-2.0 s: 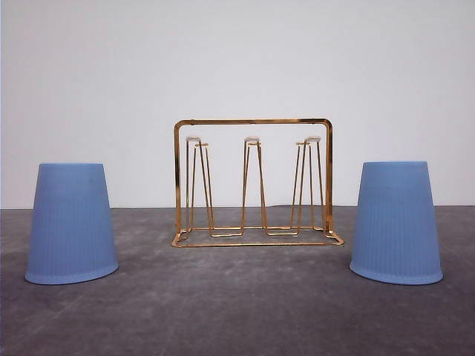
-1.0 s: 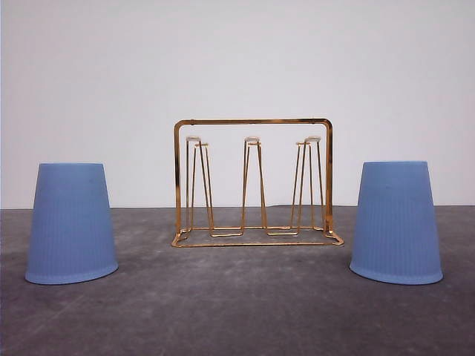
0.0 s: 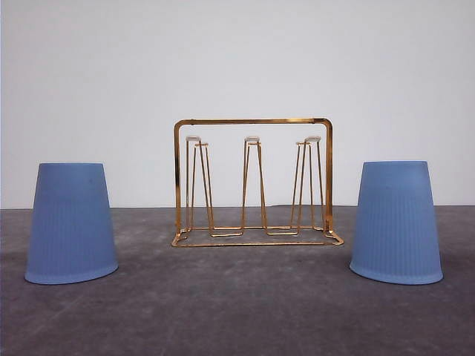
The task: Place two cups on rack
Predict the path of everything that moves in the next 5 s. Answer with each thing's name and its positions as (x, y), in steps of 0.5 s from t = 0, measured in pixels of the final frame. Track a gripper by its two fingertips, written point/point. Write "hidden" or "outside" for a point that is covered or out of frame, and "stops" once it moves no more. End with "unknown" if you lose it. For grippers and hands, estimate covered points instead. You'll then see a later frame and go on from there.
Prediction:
blue ribbed cup: (71, 225) (71, 225) (71, 225) (94, 176) (118, 126) (146, 128) (178, 163) (188, 177) stops
blue ribbed cup: (396, 224) (396, 224) (396, 224) (396, 224) (396, 224) (396, 224) (396, 224) (396, 224) (386, 192) (369, 140) (353, 87)
robot's left gripper: outside outside/(27, 108) (46, 141)/(89, 124) (61, 199)/(97, 192) (94, 173)/(114, 167) (148, 35)/(164, 25) (174, 147)/(203, 137) (180, 142)/(210, 129) (113, 70)/(144, 59) (9, 99)/(47, 89) (3, 97)/(42, 86)
robot's right gripper: outside (447, 104)/(472, 111) (419, 96)/(466, 114) (419, 97)/(467, 116) (419, 97)/(467, 116) (423, 101)/(472, 120) (424, 102)/(473, 120) (410, 98)/(459, 119) (355, 174)/(401, 187) (360, 200)/(386, 207) (332, 30)/(354, 40)

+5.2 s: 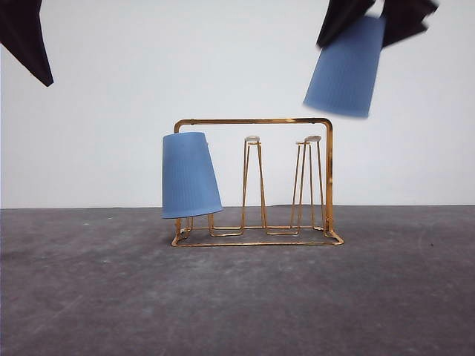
blue ribbed cup: (347, 66) (321, 158) (317, 177) stops
robot's left gripper: (4, 96)/(43, 86) (4, 96)/(43, 86) outside/(31, 87) outside/(7, 89) outside outside outside outside outside outside outside
robot's right gripper: (320, 53)/(341, 61) (291, 157)/(321, 163) (308, 115)/(344, 128) (440, 99)/outside outside outside outside (470, 76)/(472, 77) (470, 75)/(471, 76) (465, 68)/(466, 68) (470, 64)/(471, 65)

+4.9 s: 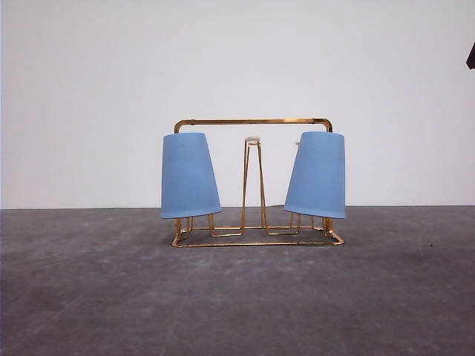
robot's right gripper: (465, 67)/(466, 68) outside outside outside outside outside outside stops

